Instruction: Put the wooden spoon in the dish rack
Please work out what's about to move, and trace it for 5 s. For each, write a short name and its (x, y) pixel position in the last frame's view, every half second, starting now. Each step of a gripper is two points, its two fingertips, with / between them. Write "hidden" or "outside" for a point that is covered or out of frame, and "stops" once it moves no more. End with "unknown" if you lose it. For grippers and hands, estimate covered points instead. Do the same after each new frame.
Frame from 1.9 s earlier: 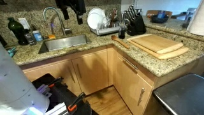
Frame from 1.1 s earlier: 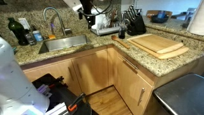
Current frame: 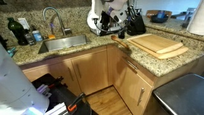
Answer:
gripper: (102, 34)/(101, 24) (102, 36)/(104, 26) (107, 39)/(113, 32) (109, 41)/(115, 36) (110, 41)/(117, 37) (114, 42)/(122, 38) (111, 41)/(119, 38) (110, 41)/(117, 37) (113, 41)/(120, 37) (113, 43)/(120, 39) (113, 43)/(120, 40)

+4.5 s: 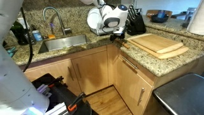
wooden spoon: (120, 42) (120, 42) (120, 42) (120, 42) (119, 42) (120, 42) (115, 37) (104, 27) (103, 27) (99, 19) (98, 12)
gripper: (113, 43)/(120, 39) (113, 43)/(120, 40) (113, 45)/(120, 41) (113, 45)/(120, 41) (116, 42)/(119, 40) (119, 42)/(121, 41) (114, 37)/(115, 37) (103, 28)/(105, 28) (103, 28)/(105, 27) (98, 19)/(100, 18) (97, 16)/(98, 16)

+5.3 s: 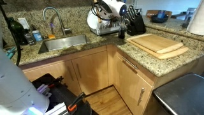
wooden spoon: (97, 7) (94, 7) (93, 7) (93, 7) (93, 8) (94, 9) (95, 9) (96, 9) (98, 9) (99, 10) (99, 11)
gripper: (95, 4)/(97, 4) (94, 4)/(96, 4) (91, 3)/(93, 3) (91, 2)/(93, 2) (91, 2)/(93, 2) (92, 5)/(94, 5) (92, 4)/(94, 4) (92, 3)/(94, 3) (97, 4)/(98, 3) (97, 5)/(99, 5) (97, 6)/(99, 6)

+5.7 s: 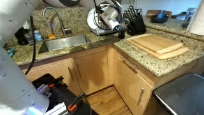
wooden spoon: (99, 12) (99, 13) (100, 16) (100, 17) (100, 18) (101, 19) (101, 19) (102, 19) (103, 18) stops
gripper: (97, 7)/(99, 7) (97, 8)/(99, 8) (98, 11)/(99, 11) (98, 14)/(100, 14) (99, 15)/(101, 15) (99, 16)/(100, 16) (99, 18)/(100, 18) (99, 18)/(100, 18) (100, 13)/(104, 13) outside outside

